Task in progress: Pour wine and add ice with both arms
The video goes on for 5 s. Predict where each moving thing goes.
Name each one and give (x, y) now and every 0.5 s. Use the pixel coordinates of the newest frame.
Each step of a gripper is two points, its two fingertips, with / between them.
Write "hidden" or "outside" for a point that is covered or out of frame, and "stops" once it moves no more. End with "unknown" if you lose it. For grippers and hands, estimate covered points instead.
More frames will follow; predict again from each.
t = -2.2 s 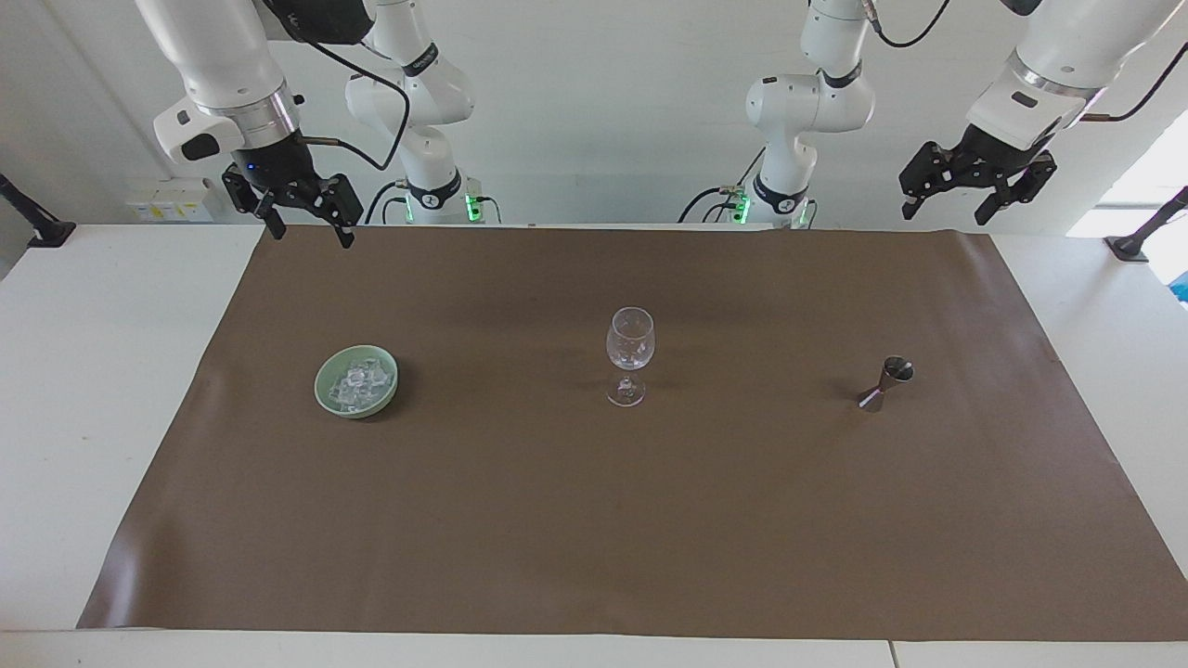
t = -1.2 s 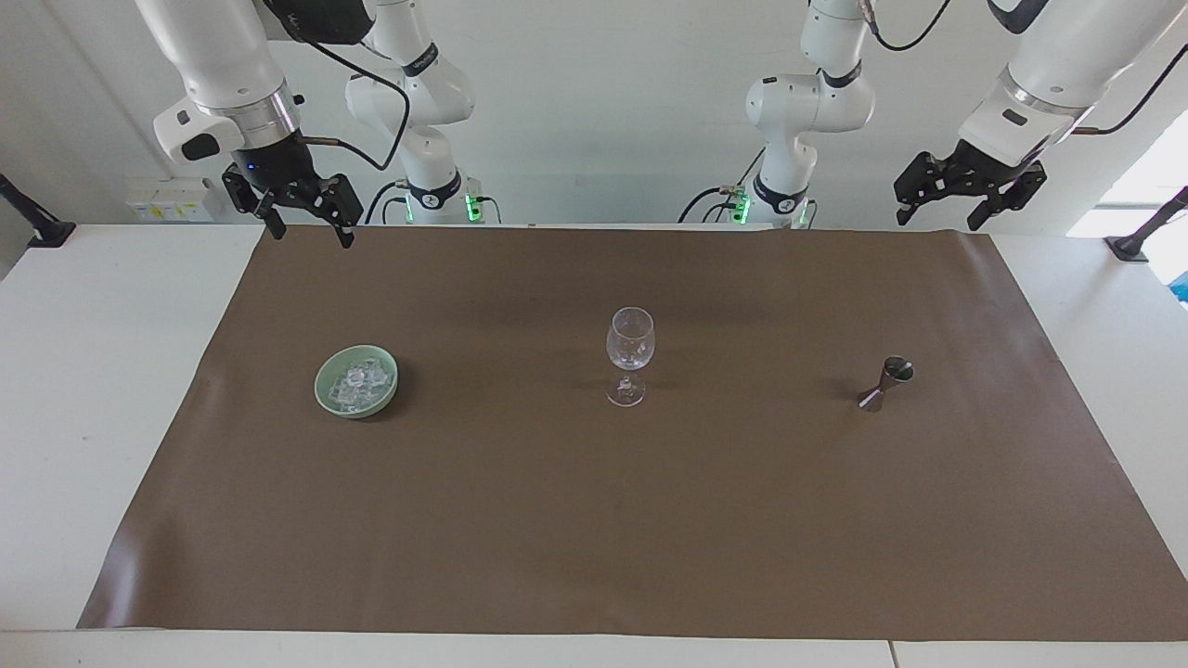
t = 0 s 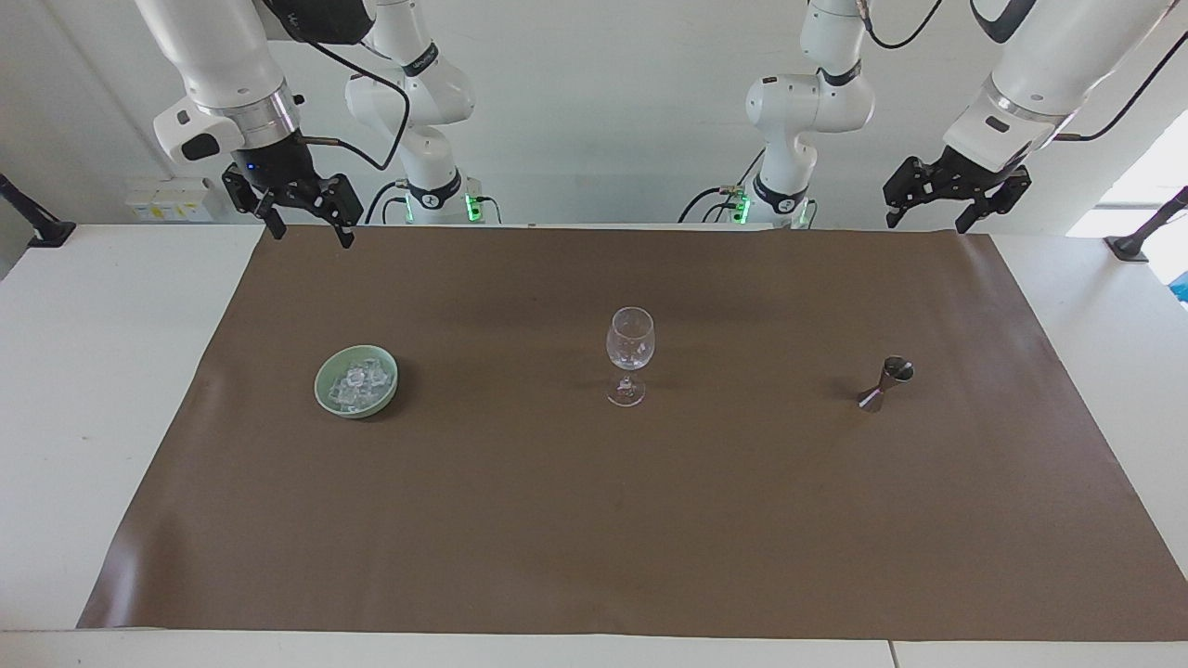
robot's left gripper: (894, 223)/(959, 227) (898, 224)/(963, 228) (903, 226)/(968, 229) (900, 225)/(965, 229) (907, 233)/(973, 236) (952, 287)/(1008, 283) (961, 332)/(985, 307) (995, 368)/(987, 327) (1053, 408)/(1007, 359) (1054, 417)/(1005, 368) (1041, 408)/(994, 362)

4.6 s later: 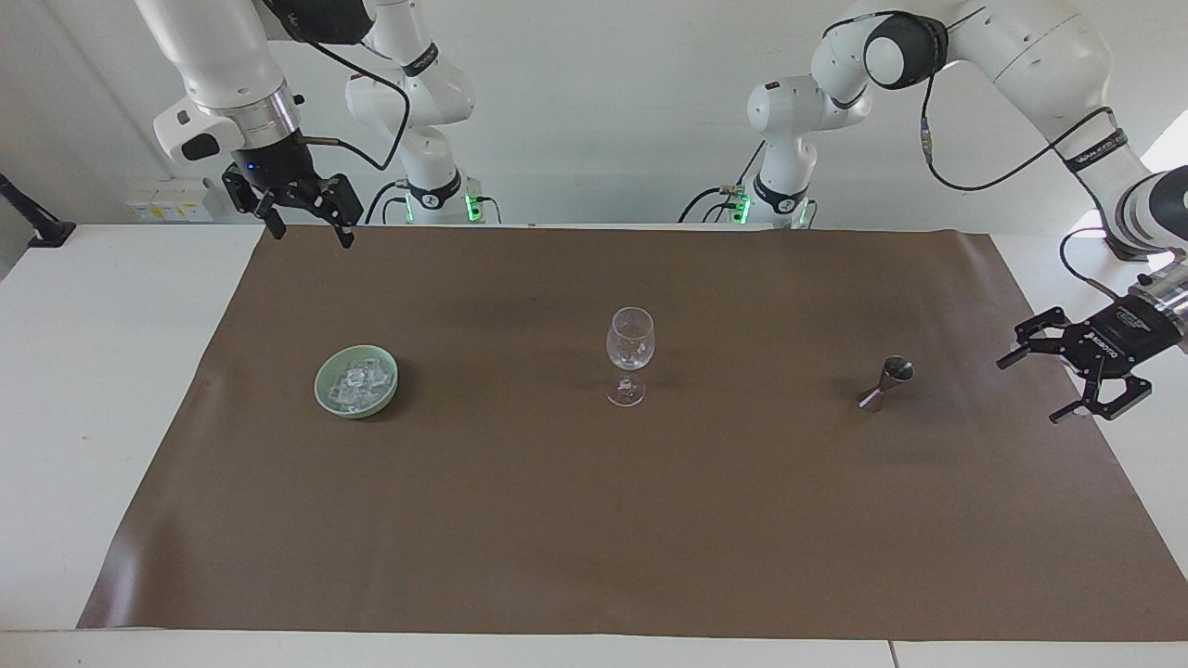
robot's left gripper: (1052, 417)/(1003, 368) (1039, 406)/(992, 361) (1026, 400)/(980, 358) (1006, 401)/(963, 360) (992, 397)/(951, 358) (993, 395)/(952, 356) (978, 392)/(940, 353) (964, 388)/(929, 349) (930, 391)/(901, 353) (901, 399)/(874, 360) (899, 400)/(870, 361)

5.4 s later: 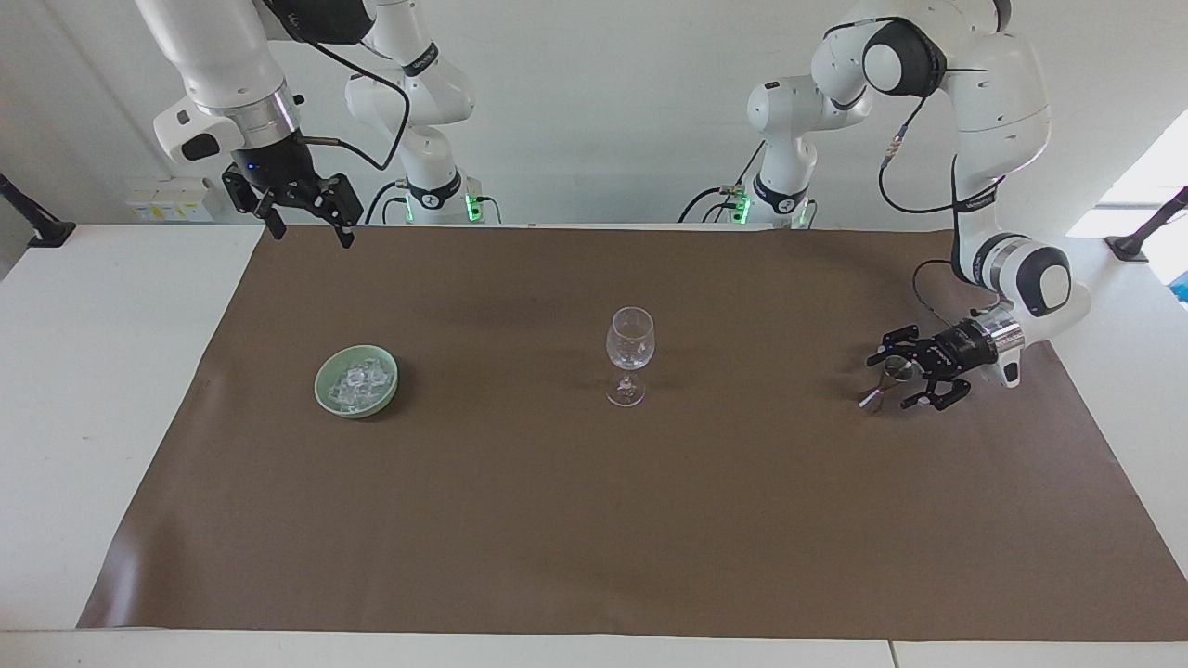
metal jigger: (885, 384) (885, 384) (884, 383) (881, 380) (880, 378) (877, 376) (883, 373) (877, 363) (861, 343) (824, 321) (778, 306)
robot's left gripper: (904, 405)/(872, 366) (899, 404)/(867, 367) (894, 403)/(864, 367) (876, 392)/(868, 383) (875, 392)/(868, 383) (873, 388)/(865, 379) (879, 387)/(873, 377) (870, 379)/(864, 369) (857, 355)/(852, 345) (815, 334)/(812, 323) (764, 319)/(762, 308)

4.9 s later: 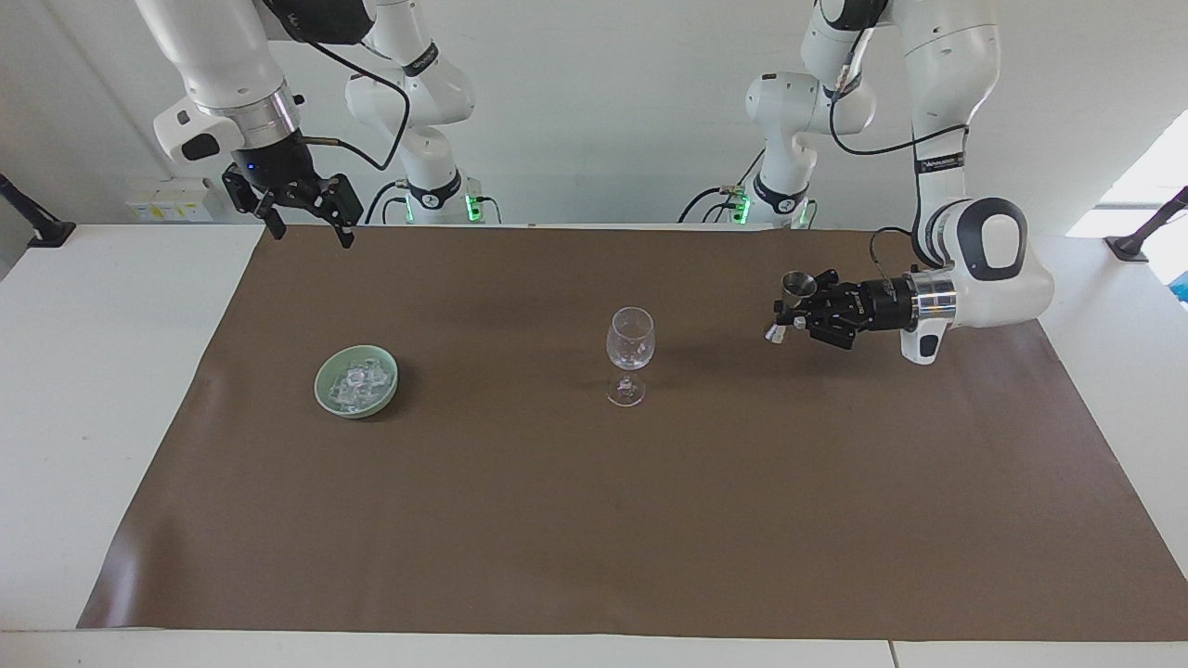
metal jigger: (789, 308) (749, 303) (720, 301) (702, 302) (693, 306) (687, 311) (685, 320) (685, 322) (684, 318) (681, 313) (680, 306)
robot's left gripper: (778, 319)/(776, 309) (740, 315)/(738, 304) (709, 312)/(706, 301) (695, 318)/(694, 307) (688, 321)/(687, 311) (686, 327)/(685, 316) (688, 339)/(686, 328) (685, 339)/(684, 328) (685, 333)/(684, 322) (682, 326)/(683, 316) (681, 320)/(682, 310)

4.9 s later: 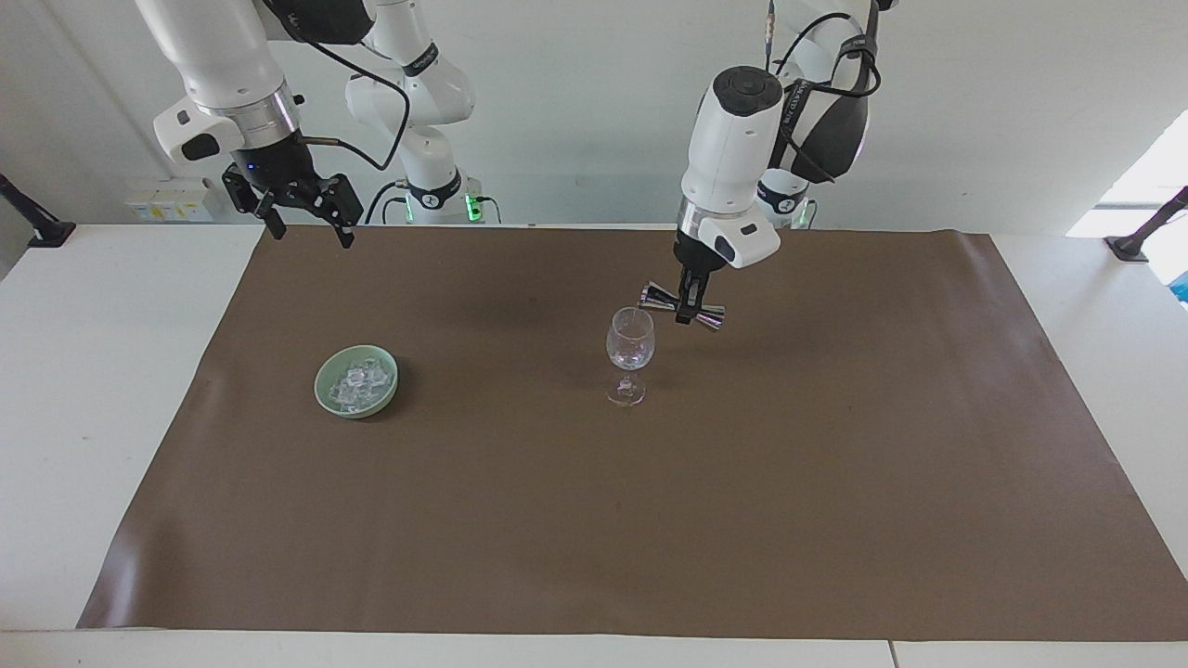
metal jigger: (681, 306) (673, 303) (677, 304) (687, 304) (681, 304) (674, 306) (684, 307) (717, 311) (763, 321) (795, 334) (826, 335)
robot's left gripper: (683, 321)/(684, 311) (674, 319)/(676, 309) (678, 319)/(680, 310) (692, 320)/(694, 310) (686, 321)/(687, 311) (678, 321)/(680, 311) (687, 322)/(689, 312) (716, 322)/(717, 312) (766, 338)/(766, 328) (793, 351)/(790, 341) (825, 353)/(819, 343)

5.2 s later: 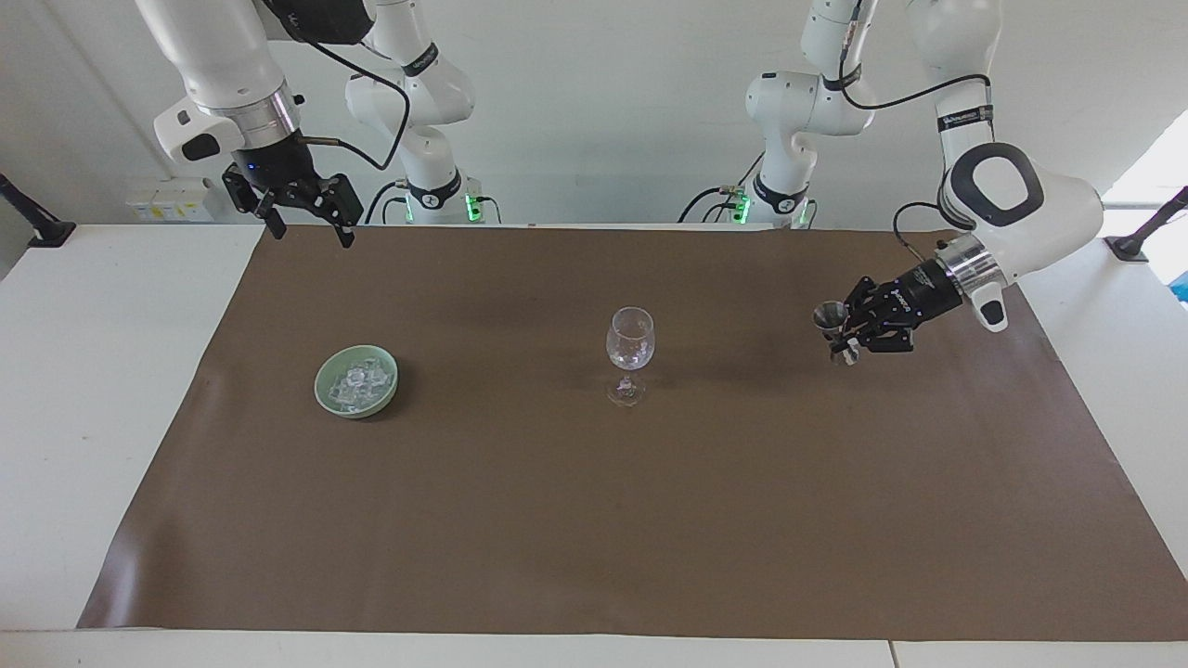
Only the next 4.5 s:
metal jigger: (839, 332) (852, 341) (865, 350) (886, 377) (893, 390) (885, 392) (876, 393) stops
robot's left gripper: (834, 349)/(828, 339) (847, 357)/(841, 347) (857, 367)/(851, 357) (883, 396)/(876, 386) (887, 408)/(879, 397) (878, 410)/(871, 399) (871, 409)/(863, 398) (868, 408)/(861, 398) (870, 411)/(857, 394) (887, 418)/(856, 376)
robot's right gripper: (283, 234)/(346, 243) (289, 250)/(353, 256) (306, 305)/(367, 304) (307, 345)/(365, 331) (313, 373)/(368, 355) (328, 384)/(370, 369) (335, 384)/(367, 372) (338, 383)/(367, 372) (349, 380)/(362, 375) (339, 366)/(352, 362)

